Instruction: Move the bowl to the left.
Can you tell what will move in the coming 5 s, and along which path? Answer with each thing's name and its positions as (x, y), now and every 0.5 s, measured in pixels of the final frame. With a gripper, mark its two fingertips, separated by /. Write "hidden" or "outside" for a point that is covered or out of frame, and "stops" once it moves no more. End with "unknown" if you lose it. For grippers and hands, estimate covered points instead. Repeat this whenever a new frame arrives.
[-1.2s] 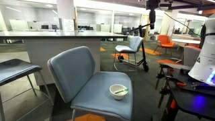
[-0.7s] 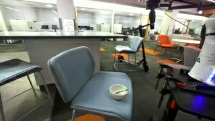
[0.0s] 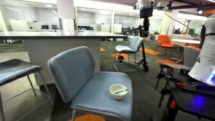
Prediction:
white bowl: (119, 92) (119, 92) (119, 92) (119, 92) (119, 92) (119, 92) (118, 91) (114, 91) (112, 91) (112, 95) (113, 95)
green marker: (121, 91) (121, 91) (121, 91) (121, 91) (122, 91) (121, 90) (120, 90) (117, 89) (115, 90) (116, 92) (116, 93)
gripper: (146, 34)/(146, 36) (133, 54)/(132, 57) (128, 73)/(126, 76) (125, 82)/(122, 85) (123, 86)/(120, 90) (121, 87)/(117, 90) (119, 88)/(118, 89) (118, 88)/(117, 88) (115, 88)/(114, 88) (115, 92)/(115, 92) (115, 92)/(114, 93)

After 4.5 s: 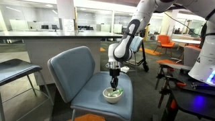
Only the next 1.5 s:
gripper: (115, 92)/(115, 92) (115, 92)/(114, 93) (114, 89)/(112, 92) (113, 83)/(112, 87)

